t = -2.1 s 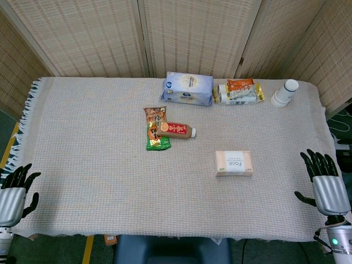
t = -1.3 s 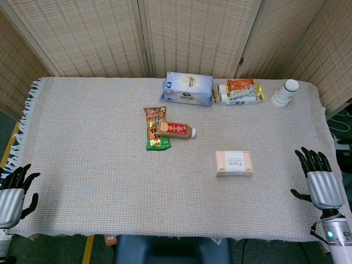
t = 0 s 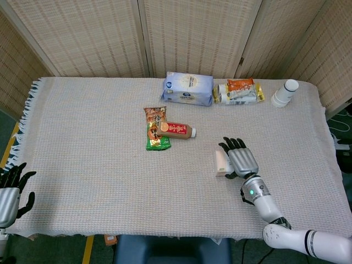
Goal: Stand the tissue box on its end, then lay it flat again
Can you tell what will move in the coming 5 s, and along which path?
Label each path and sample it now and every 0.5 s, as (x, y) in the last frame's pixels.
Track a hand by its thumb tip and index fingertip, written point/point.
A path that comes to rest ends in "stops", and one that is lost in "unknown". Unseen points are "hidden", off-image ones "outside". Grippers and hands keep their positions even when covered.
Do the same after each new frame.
pale pink tissue box: (234, 163) (234, 163) (234, 164) (237, 163) (228, 148) (239, 156) (237, 164) (238, 164) (238, 166) (238, 168) (243, 167)
right robot hand: (225, 175)/(219, 144) (224, 175)/(218, 147) (221, 176)/(216, 151) (222, 173)/(219, 150) (218, 160)/(222, 134) (239, 164)/(241, 137) (237, 174)/(240, 148) (237, 173)/(241, 148) (237, 174)/(240, 150) (236, 178)/(239, 148) (243, 175)/(243, 147)

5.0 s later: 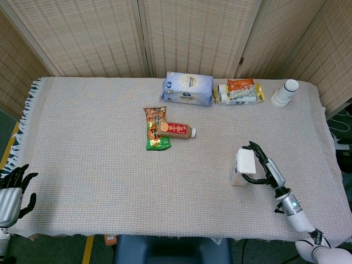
pale pink tissue box: (243, 167) (243, 169) (243, 169) (243, 169) (243, 169) (243, 169) (243, 169) (242, 168) (238, 166) (226, 151) (230, 149)
right robot hand: (243, 175)/(243, 147) (243, 179)/(245, 145) (242, 182)/(249, 138) (247, 174)/(249, 133) (249, 183)/(244, 143) (250, 182)/(246, 144) (246, 182)/(242, 145) (243, 178)/(239, 146) (240, 173)/(238, 149) (234, 161)/(236, 135) (245, 158)/(247, 134)

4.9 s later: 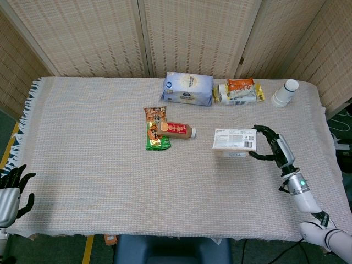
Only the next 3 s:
pale pink tissue box: (235, 143) (221, 162) (223, 162) (227, 164) (230, 167) stops
right robot hand: (249, 152)/(252, 128) (235, 169)/(235, 146) (236, 170)/(236, 147) (239, 173)/(239, 147) (240, 181)/(240, 147) (249, 175)/(251, 135) (279, 189)/(277, 152)

